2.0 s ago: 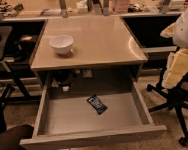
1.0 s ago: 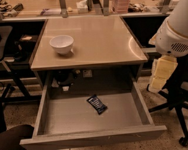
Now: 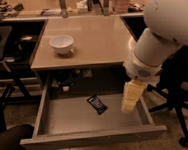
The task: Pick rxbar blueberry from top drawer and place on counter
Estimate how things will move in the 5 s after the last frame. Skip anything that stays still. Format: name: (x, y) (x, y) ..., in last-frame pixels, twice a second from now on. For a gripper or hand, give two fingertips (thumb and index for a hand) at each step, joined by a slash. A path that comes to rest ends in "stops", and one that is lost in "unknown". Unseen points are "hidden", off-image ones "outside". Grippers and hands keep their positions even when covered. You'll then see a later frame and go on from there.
robot gripper with yellow fingers: (126, 111)/(123, 65) (112, 117)/(111, 77) (109, 118)/(111, 80) (104, 114)/(112, 83) (102, 112)/(112, 84) (96, 115)/(109, 89) (91, 117)/(105, 92) (88, 119)/(103, 94) (86, 118)/(101, 95) (85, 116)/(101, 94) (86, 112)/(101, 92)

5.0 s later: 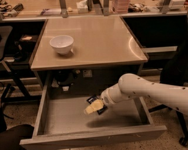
dark blue snack bar: (97, 105) (97, 105) (97, 105) (97, 105) (97, 105) (95, 107) (94, 108) (95, 107) (97, 103) (102, 98) (110, 91)
robot gripper with yellow fingers: (86, 112)/(101, 92) (87, 113)/(102, 93) (86, 115)/(102, 96) (90, 111)/(101, 99) (95, 107)/(98, 103) (94, 108)/(96, 105) (93, 108)/(96, 105) (96, 105)/(97, 102) (98, 99)/(99, 97) (103, 93)/(104, 91) (111, 86)/(112, 83)
human hand: outside (4, 94)/(6, 96) (5, 99)/(9, 102) (6, 97)/(11, 100) (7, 97)/(12, 100) (6, 96)/(10, 99) (1, 90)/(2, 92) outside outside outside outside

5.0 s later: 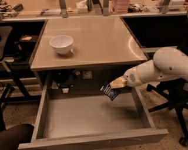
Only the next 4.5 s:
dark blue snack bar: (110, 91) (117, 82) (118, 71) (115, 62) (109, 57) (103, 51) (91, 50) (91, 50) (91, 50) (92, 52)
robot gripper with yellow fingers: (111, 86)/(112, 83) (118, 76)/(119, 74) (119, 66)/(120, 63) (117, 57)/(118, 54) (110, 51)/(111, 49) (104, 45)/(104, 43) (91, 44)/(92, 42) (91, 44)/(92, 42) (91, 44)/(93, 42) (88, 44)/(95, 39)

